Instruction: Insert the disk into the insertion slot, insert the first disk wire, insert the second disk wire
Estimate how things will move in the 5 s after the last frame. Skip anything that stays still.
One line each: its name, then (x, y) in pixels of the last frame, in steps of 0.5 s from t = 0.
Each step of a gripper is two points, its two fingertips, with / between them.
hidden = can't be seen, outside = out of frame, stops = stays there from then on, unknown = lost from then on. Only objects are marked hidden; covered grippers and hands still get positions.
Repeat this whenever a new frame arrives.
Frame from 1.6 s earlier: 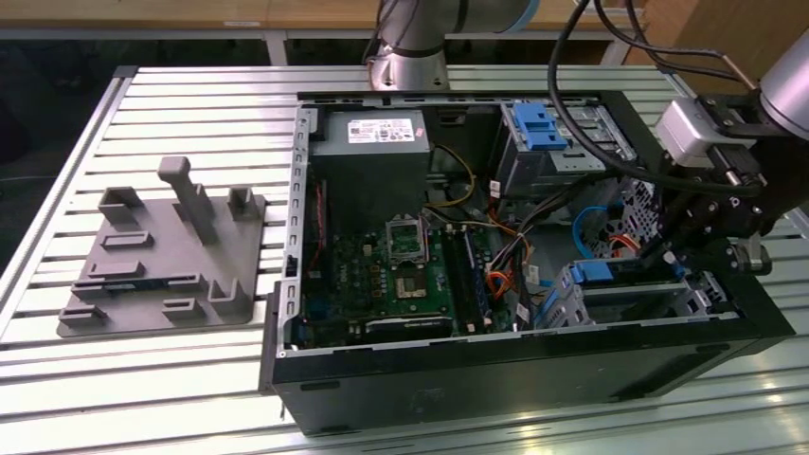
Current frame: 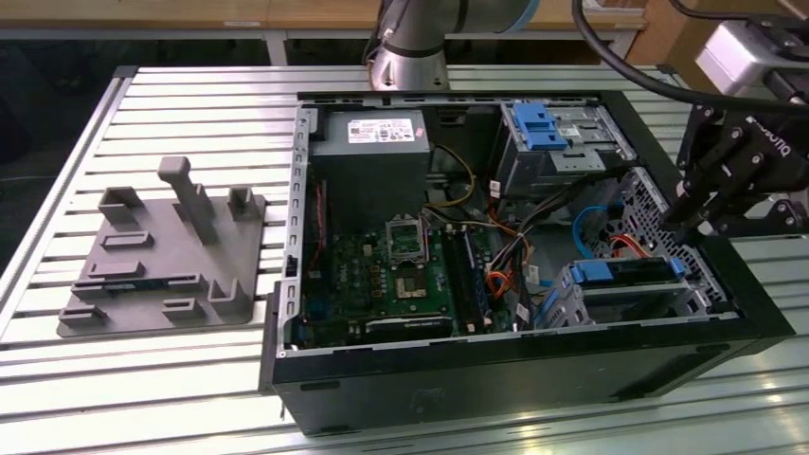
gripper: (672, 226)/(682, 245) (673, 224)/(684, 242) (673, 224)/(684, 242) (673, 224)/(684, 242) (670, 218)/(680, 236) (660, 205)/(670, 222) (660, 206)/(671, 222) (656, 202)/(668, 217) (647, 198)/(658, 213) (639, 187)/(648, 202) (630, 186)/(641, 199)

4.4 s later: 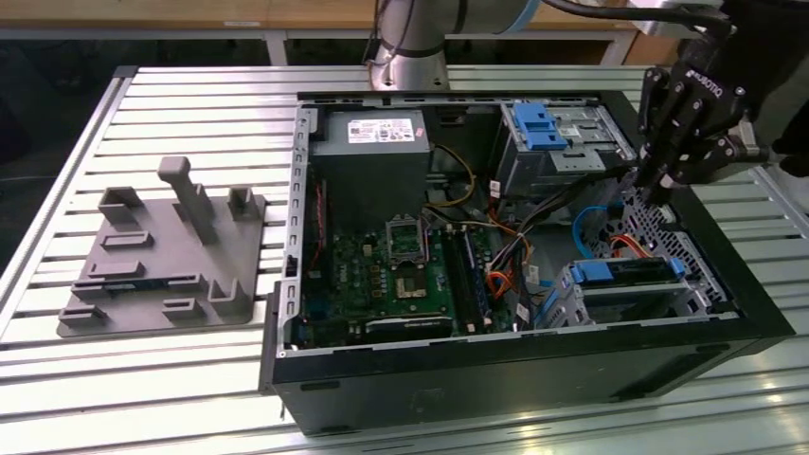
gripper: (641, 190)/(651, 204) (631, 185)/(641, 198) (632, 192)/(643, 205) (623, 194)/(634, 207) (619, 199)/(630, 212) (616, 202)/(627, 214) (615, 204)/(627, 216) stops

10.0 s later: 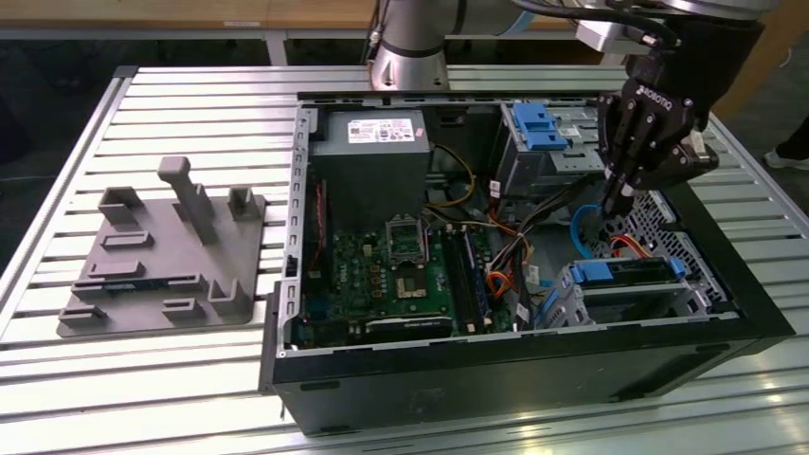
gripper: (608, 210)/(612, 214) (611, 213)/(614, 217) (614, 216)/(618, 220) (614, 218)/(618, 222) (615, 221)/(618, 226) (615, 224)/(618, 229) (615, 226)/(619, 231) (616, 226)/(619, 231) (617, 228)/(620, 233) (613, 222)/(616, 227) (613, 222)/(616, 227)

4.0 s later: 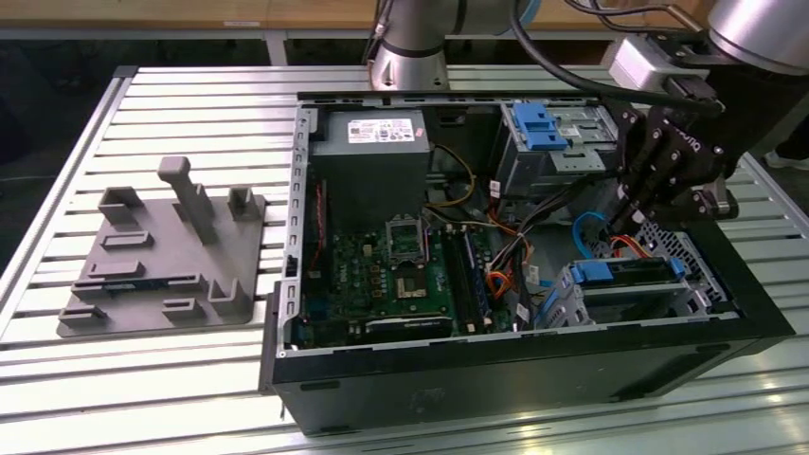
gripper: (617, 228)/(620, 233) (613, 222)/(616, 227) (613, 222)/(616, 227) (612, 219)/(615, 225) (610, 215)/(612, 220) (611, 216)/(613, 221) (616, 217)/(618, 223) (620, 219)/(622, 224) (621, 220)/(623, 225) (629, 224)/(632, 229) (635, 227)/(637, 233)

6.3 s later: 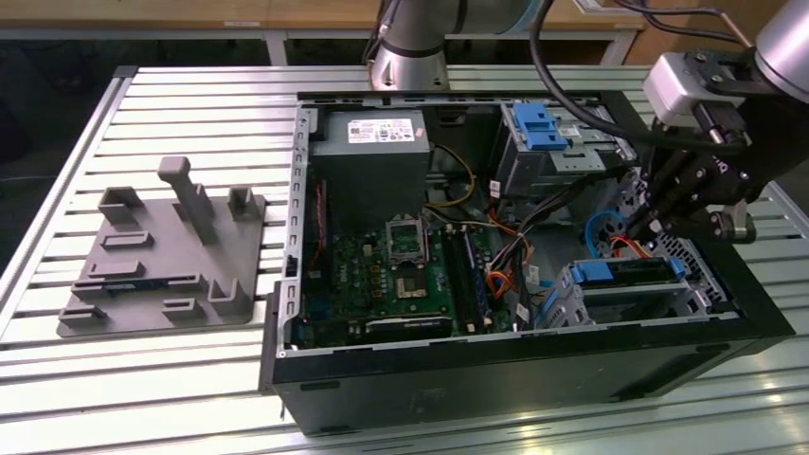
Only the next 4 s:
gripper: (635, 233)/(637, 238) (637, 239)/(639, 244) (637, 239)/(639, 245) (637, 241)/(639, 247) (638, 244)/(640, 250) stops

